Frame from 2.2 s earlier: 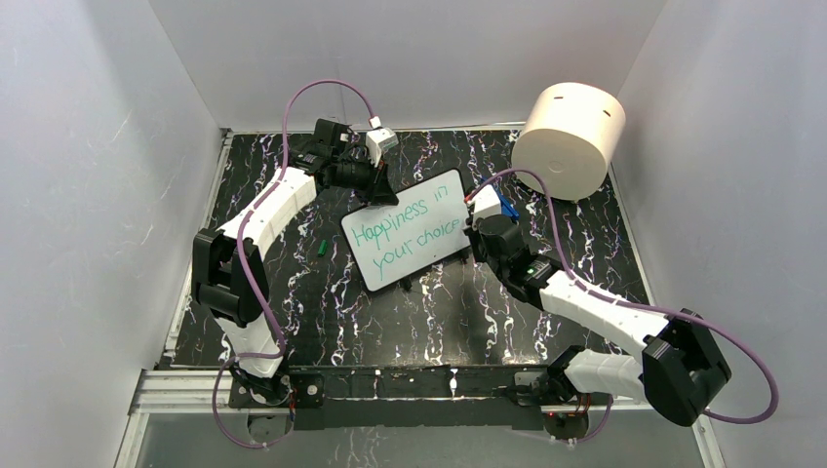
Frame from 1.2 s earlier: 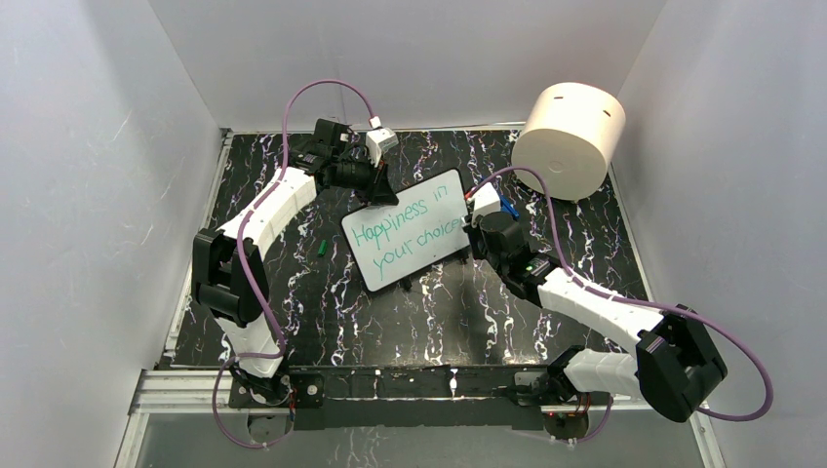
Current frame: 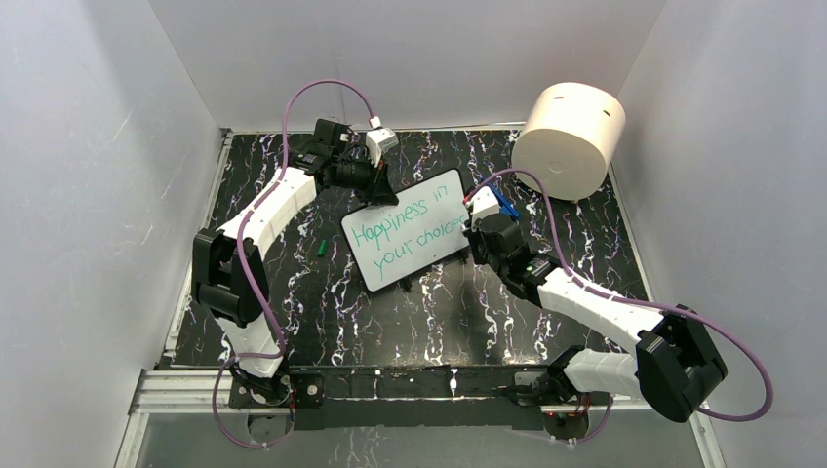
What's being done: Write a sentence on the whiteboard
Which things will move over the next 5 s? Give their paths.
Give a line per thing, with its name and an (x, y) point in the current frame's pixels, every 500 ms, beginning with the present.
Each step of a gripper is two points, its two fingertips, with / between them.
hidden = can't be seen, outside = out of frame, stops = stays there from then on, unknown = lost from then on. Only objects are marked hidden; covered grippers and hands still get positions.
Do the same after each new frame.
white marker pen: (478, 238) (477, 239) (488, 233) (485, 245) (485, 246) (484, 242) (486, 239) (488, 238) (491, 237) (497, 237) (505, 239)
robot's left gripper: (398, 203)/(399, 203) (398, 203)/(398, 203) (392, 205)/(398, 211) (386, 201)/(395, 208) (388, 202)/(394, 207) (397, 208)/(397, 208) (397, 208)/(397, 208) (397, 208)/(397, 208) (396, 208)/(396, 208) (384, 203)/(392, 210) (339, 181)/(362, 189)
robot's right gripper: (471, 239)/(475, 237) (470, 241)/(474, 239) (482, 230)/(486, 229) (480, 245)/(485, 243) (477, 240)/(482, 238) (476, 239)/(480, 238) (480, 233)/(484, 232) (478, 232)/(482, 231) (480, 233)/(484, 231) (494, 235)/(498, 234) (503, 239)/(508, 238)

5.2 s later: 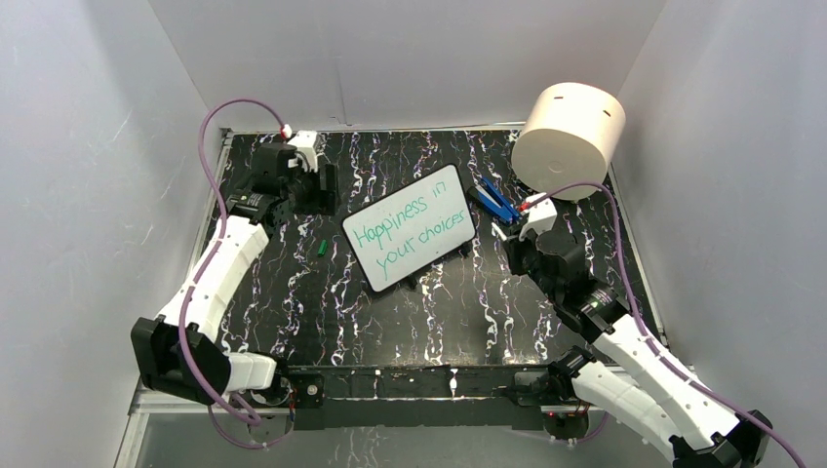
white marker pen: (508, 242) (509, 240) (509, 240) (509, 240) (509, 240) (509, 240) (507, 241) (500, 244) (488, 248) (471, 253) (457, 255)
robot's left gripper: (313, 199)/(341, 201) (312, 233)/(329, 233) (317, 249)/(325, 249) (321, 253)/(328, 252) (322, 252)/(327, 252) (322, 252)/(326, 252) (323, 253)/(325, 253) (315, 235)/(317, 235) (325, 222)/(327, 223) (353, 238)/(354, 240) (381, 257)/(381, 260)
robot's right gripper: (505, 242)/(510, 241) (507, 241)/(511, 240) (507, 241)/(511, 240) (507, 241)/(511, 239) (507, 241)/(511, 239) (507, 241)/(511, 239) (506, 241)/(511, 240) (500, 245)/(504, 243) (488, 249)/(492, 247) (473, 256)/(476, 253) (461, 259)/(464, 255)

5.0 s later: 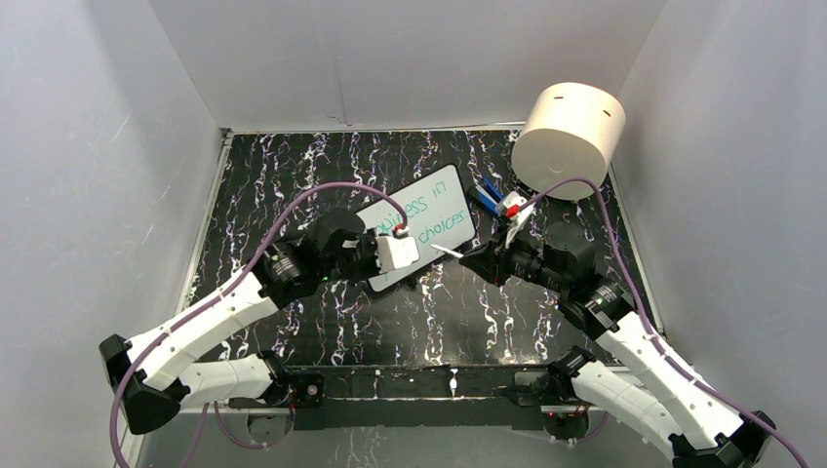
white marker pen: (456, 255) (455, 259) (453, 264) (452, 267) (451, 267) (451, 268) (451, 269) (450, 269) (445, 264) (438, 257) (435, 249)
robot's left gripper: (382, 258)/(382, 260) (394, 260)/(394, 263) (396, 259)/(396, 261) (397, 260)/(397, 263) (398, 261)/(399, 264) (403, 262)/(403, 265) (406, 267)/(406, 269) (404, 268)/(404, 270) (409, 243)/(414, 256) (386, 220)/(405, 232) (393, 223)/(408, 227)
robot's right gripper: (461, 258)/(463, 255) (450, 264)/(452, 261) (445, 268)/(447, 265) (444, 268)/(446, 265) (442, 269)/(444, 266) (440, 267)/(442, 264) (435, 269)/(436, 266) (432, 269)/(433, 266) (434, 260)/(436, 257) (439, 258)/(442, 255) (442, 255)/(445, 252)

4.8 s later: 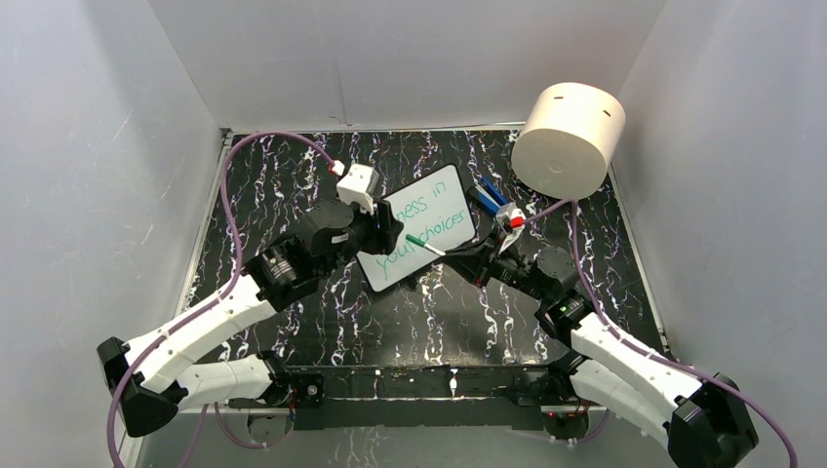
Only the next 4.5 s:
white marker pen: (434, 249) (437, 249) (437, 249) (444, 249) (480, 248) (507, 262) (503, 273) (499, 280) stops
green marker cap: (415, 239) (417, 239) (417, 239) hidden (468, 235) (504, 246) (501, 254) stops
robot's left gripper: (385, 218)/(401, 224) (403, 227)/(416, 230) (415, 232)/(425, 234) (410, 238)/(426, 241) (338, 214)/(366, 213) (285, 233)/(322, 227) (262, 235)/(301, 227) (249, 242)/(288, 234) (228, 246)/(267, 240) (236, 249)/(274, 243)
robot's right gripper: (442, 255)/(444, 252) (442, 254)/(444, 251) (443, 252)/(445, 250) (446, 252)/(449, 250) (484, 250)/(488, 250) (511, 266)/(516, 267) (510, 276)/(519, 279) (519, 248)/(545, 255) (559, 236)/(601, 244) (562, 243)/(606, 250)

